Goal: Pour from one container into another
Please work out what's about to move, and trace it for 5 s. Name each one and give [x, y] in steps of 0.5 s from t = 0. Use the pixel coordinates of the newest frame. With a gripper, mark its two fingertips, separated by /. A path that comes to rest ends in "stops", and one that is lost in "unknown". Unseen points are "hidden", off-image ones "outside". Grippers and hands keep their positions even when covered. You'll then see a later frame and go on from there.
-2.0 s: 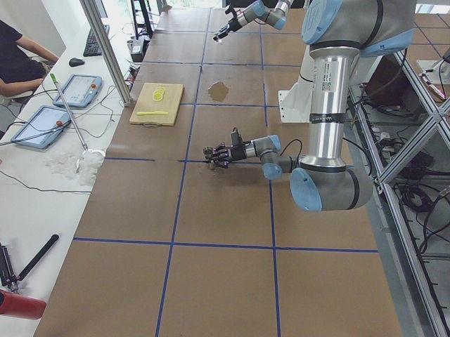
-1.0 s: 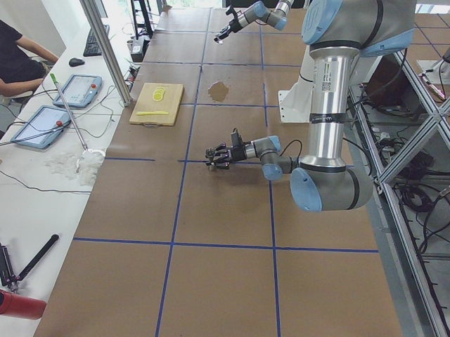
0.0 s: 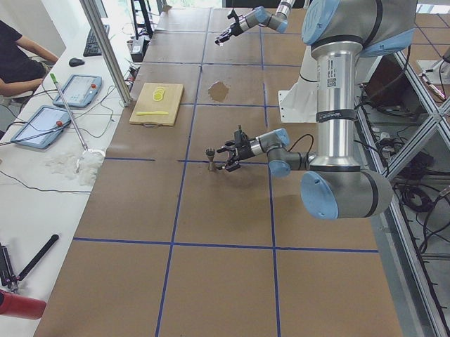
small clear glass: [219, 41] [221, 44] [225, 49] [229, 54] stops
robot's left gripper: [218, 168]/[218, 153] [228, 163]/[229, 148] [234, 155]/[236, 140] [236, 152]/[238, 136] [236, 152]/[238, 136] [237, 149]/[239, 133] [237, 147]/[239, 131] [238, 145]/[241, 129] [245, 139]/[247, 123] [247, 135]/[251, 119] [233, 135]/[240, 120]
robot's right gripper: [216, 45]/[217, 42] [217, 49]/[218, 46] [220, 53]/[221, 50] [225, 59]/[225, 56] [226, 61]/[227, 57] [229, 63]/[229, 56] [233, 60]/[232, 53] [241, 58]/[239, 51] [252, 55]/[249, 48] [254, 48]/[252, 41] [247, 33]/[244, 26]

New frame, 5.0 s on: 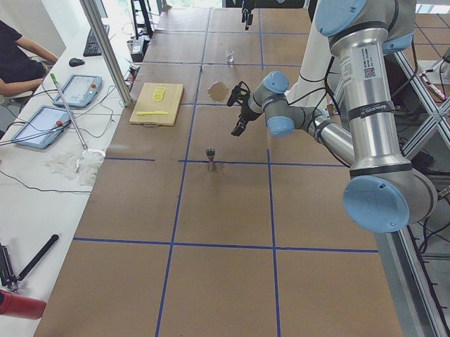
robot's left gripper: [233, 135]/[240, 120] [205, 152]/[218, 138] [183, 194]/[199, 180] [164, 213]/[182, 195] [168, 232]/[184, 211] [175, 251]/[189, 228] [191, 250]/[199, 225] [195, 241]/[199, 215] [195, 239]/[198, 214] stops
robot's right gripper: [247, 33]/[244, 26] [236, 18]/[231, 12] [232, 11]/[227, 6] [231, 9]/[227, 4] [231, 9]/[227, 4] [232, 12]/[230, 7] [232, 12]/[231, 8] [232, 12]/[232, 8] [230, 8]/[231, 4] [227, 4]/outside [226, 3]/outside

